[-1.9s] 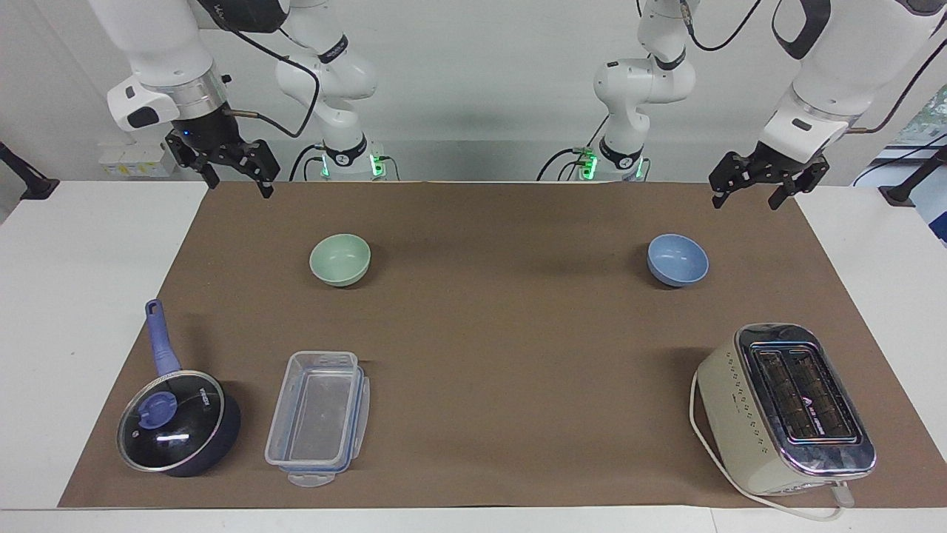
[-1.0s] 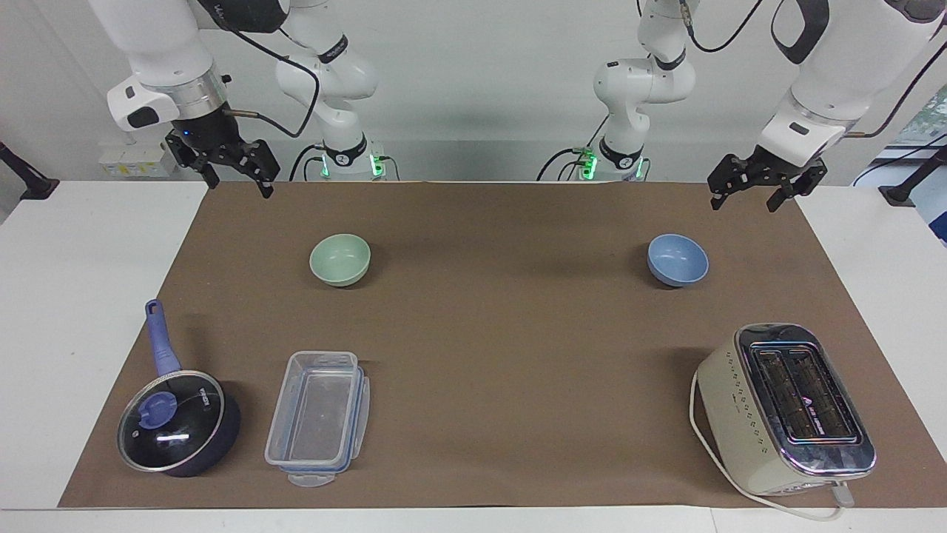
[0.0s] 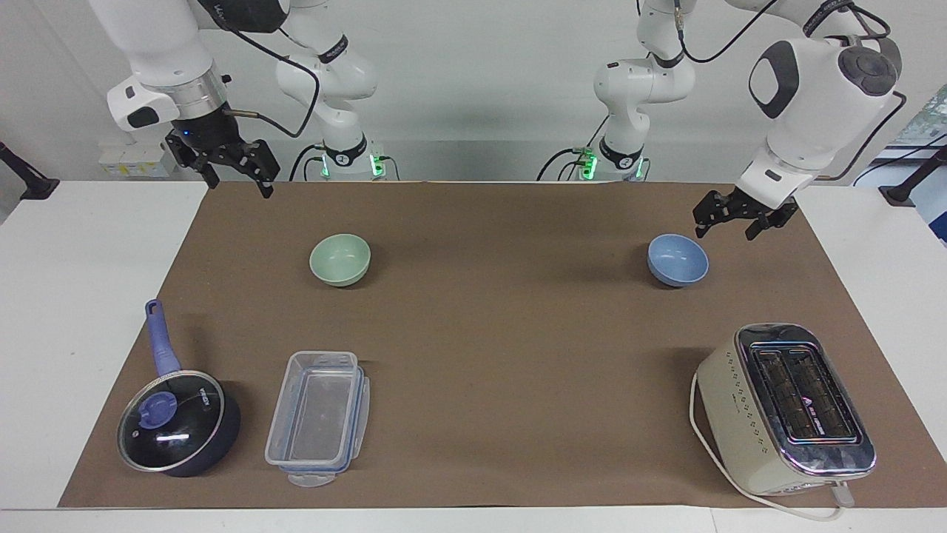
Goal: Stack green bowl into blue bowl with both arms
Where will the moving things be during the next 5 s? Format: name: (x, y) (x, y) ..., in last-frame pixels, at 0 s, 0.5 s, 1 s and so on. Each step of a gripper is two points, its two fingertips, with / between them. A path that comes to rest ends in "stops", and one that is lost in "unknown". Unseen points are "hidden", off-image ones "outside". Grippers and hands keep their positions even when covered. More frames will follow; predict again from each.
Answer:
blue bowl: (678, 261) (678, 261) (678, 261) (678, 261) (679, 259) (685, 250) (693, 232) (664, 230) (618, 231) (569, 237) (535, 242)
robot's left gripper: (704, 244)/(749, 246) (699, 256)/(739, 258) (684, 263)/(719, 265) (677, 262)/(703, 266) (694, 265)/(696, 265) (708, 257)/(710, 257) (715, 240)/(718, 240) (683, 237)/(686, 237) (632, 240)/(635, 241) (579, 248)/(581, 248) (536, 247)/(539, 247)

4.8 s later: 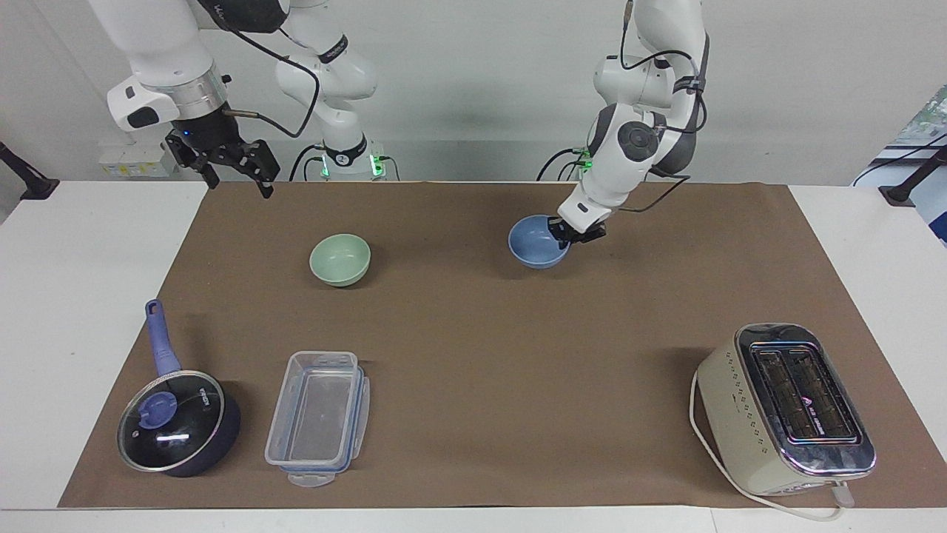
robot's left gripper: (546, 248)/(549, 248) (531, 246)/(545, 248) (546, 248)/(581, 249) (617, 246)/(658, 247) (658, 230)/(705, 230) (677, 235)/(725, 234) (703, 234)/(751, 235) (706, 225)/(755, 226) (710, 223)/(759, 224) (704, 210)/(755, 209) (712, 210)/(761, 209)
robot's right gripper: (216, 184)/(267, 193) (216, 184)/(267, 193) (216, 184)/(267, 193) (216, 184)/(267, 193) (215, 183)/(265, 192) (217, 179)/(267, 189) (236, 204)/(284, 210) (280, 248)/(322, 251) (293, 265)/(333, 264) (290, 267)/(328, 263) (302, 268)/(324, 265)

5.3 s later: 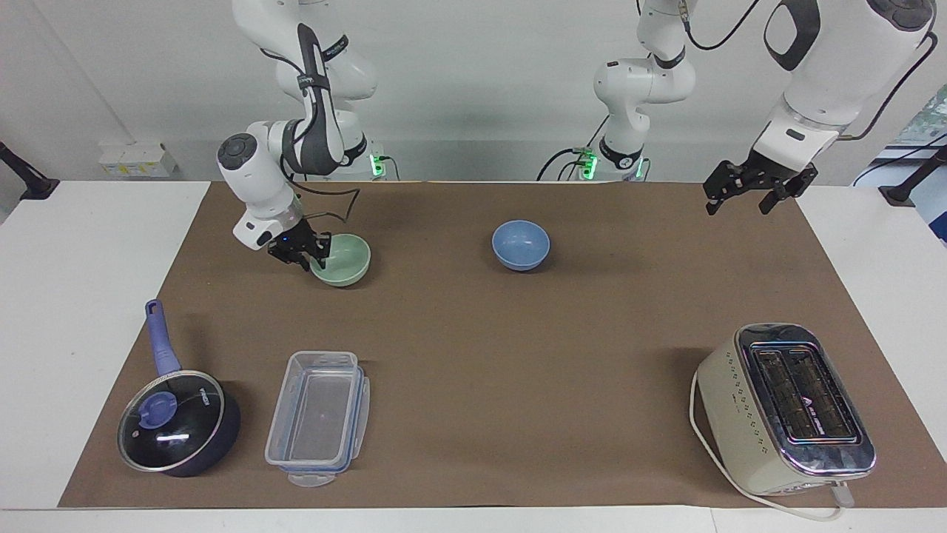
green bowl: (340, 261) (364, 246) (427, 232) (477, 220) (501, 226) (514, 229) (521, 232) (521, 241) stops
robot's right gripper: (315, 267)/(322, 266) (333, 252)/(335, 252) (415, 231)/(417, 230) (447, 225)/(449, 225) (475, 231)/(477, 231) (488, 234)/(490, 234) (494, 240)/(496, 240) (490, 243)/(501, 241) (478, 240)/(514, 232) (397, 237)/(440, 235) (297, 211)/(342, 216)

